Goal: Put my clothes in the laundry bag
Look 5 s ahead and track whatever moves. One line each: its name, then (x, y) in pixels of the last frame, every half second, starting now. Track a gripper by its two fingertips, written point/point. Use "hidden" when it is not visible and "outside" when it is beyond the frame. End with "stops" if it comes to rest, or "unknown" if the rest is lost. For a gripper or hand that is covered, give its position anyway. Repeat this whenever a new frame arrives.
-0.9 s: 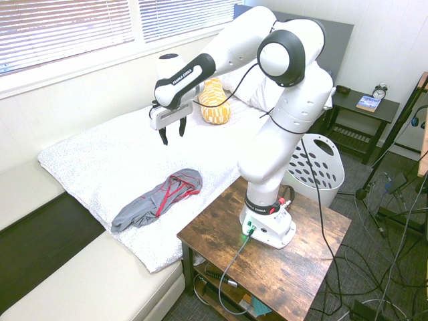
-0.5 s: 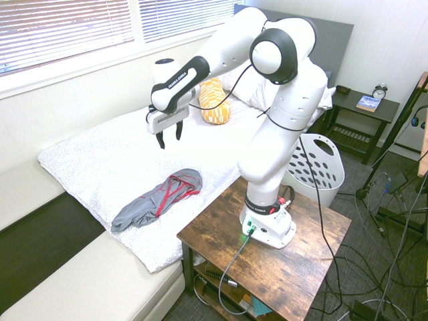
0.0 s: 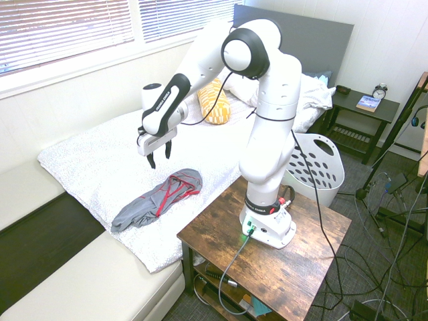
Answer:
gray garment with red trim: (159, 199) (159, 199) (159, 199) (159, 199) (160, 199) (162, 198) (162, 197) (164, 192) (175, 168) (205, 127) (267, 100)
robot gripper: (154, 169)/(168, 159) (145, 195)/(157, 184) (150, 209)/(160, 197) (151, 213)/(161, 200) (150, 208)/(160, 196) (159, 201)/(166, 195) (161, 196)/(165, 192) (166, 181)/(169, 178) (175, 134)/(179, 132) (202, 78)/(206, 76) (270, 47)/(274, 45)

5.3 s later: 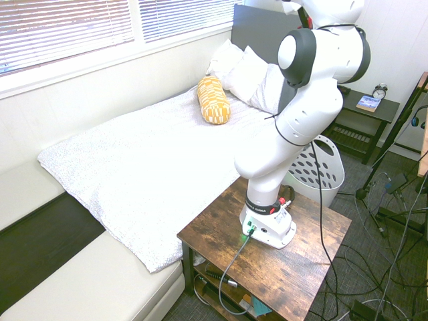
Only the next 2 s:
gray garment with red trim: (300, 86) (308, 143) hidden hidden hidden
robot gripper: (306, 31)/(310, 29) (309, 101)/(313, 99) (296, 155)/(301, 151) (276, 132)/(291, 128) (215, 117)/(230, 110)

